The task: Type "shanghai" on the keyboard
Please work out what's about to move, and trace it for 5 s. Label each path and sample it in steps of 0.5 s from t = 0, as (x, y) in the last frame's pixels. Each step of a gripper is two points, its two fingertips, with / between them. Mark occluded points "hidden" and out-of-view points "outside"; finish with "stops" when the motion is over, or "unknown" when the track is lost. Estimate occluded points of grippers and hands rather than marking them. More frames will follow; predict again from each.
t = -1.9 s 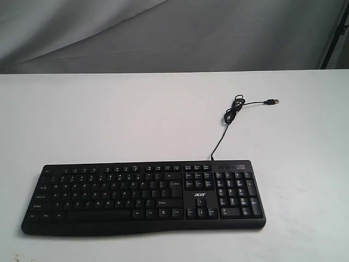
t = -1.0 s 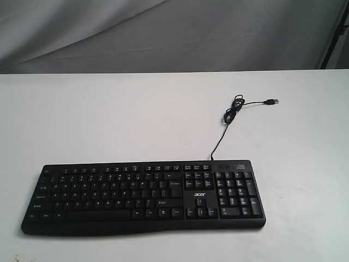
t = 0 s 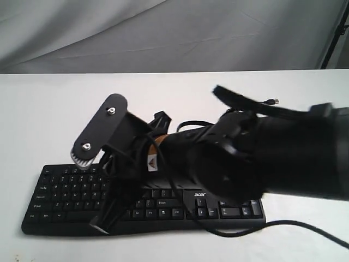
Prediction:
robot's right gripper: (105, 168)/(105, 168) (59, 191)/(59, 191) (50, 194)/(50, 194) (60, 192)/(60, 192) (60, 192)/(60, 192) (60, 193)/(60, 193) (61, 194)/(61, 194) (92, 184)/(92, 184) (100, 187)/(100, 187) (101, 191)/(101, 191) (63, 187)/(63, 187)

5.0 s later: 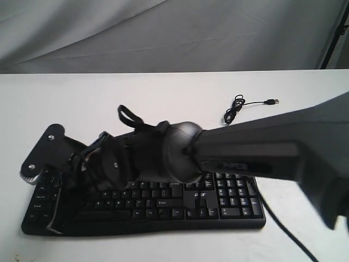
robot's right gripper: (63, 187)/(63, 187) (44, 198)/(44, 198) (49, 195)/(49, 195) (48, 186)/(48, 186) (104, 194)/(104, 194) (105, 202)/(105, 202) (96, 193)/(96, 193) (90, 193)/(90, 193) (90, 194)/(90, 194) (85, 184)/(85, 184) (98, 189)/(98, 189)

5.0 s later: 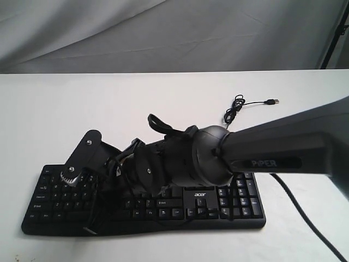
robot's right gripper: (98, 189)/(98, 189) (101, 194)/(101, 194) (48, 186)/(48, 186) (47, 191)/(47, 191) (48, 196)/(48, 196) (49, 197)/(49, 197) (43, 188)/(43, 188) (114, 179)/(114, 179) (121, 180)/(121, 180) stops

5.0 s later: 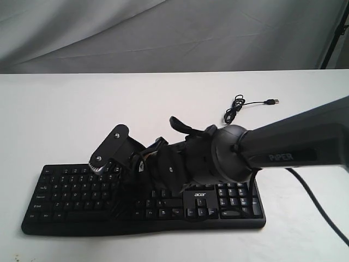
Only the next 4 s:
robot's right gripper: (120, 180)/(120, 180) (145, 180)/(145, 180) (218, 218)/(218, 218) (327, 158)/(327, 158) outside outside outside outside outside

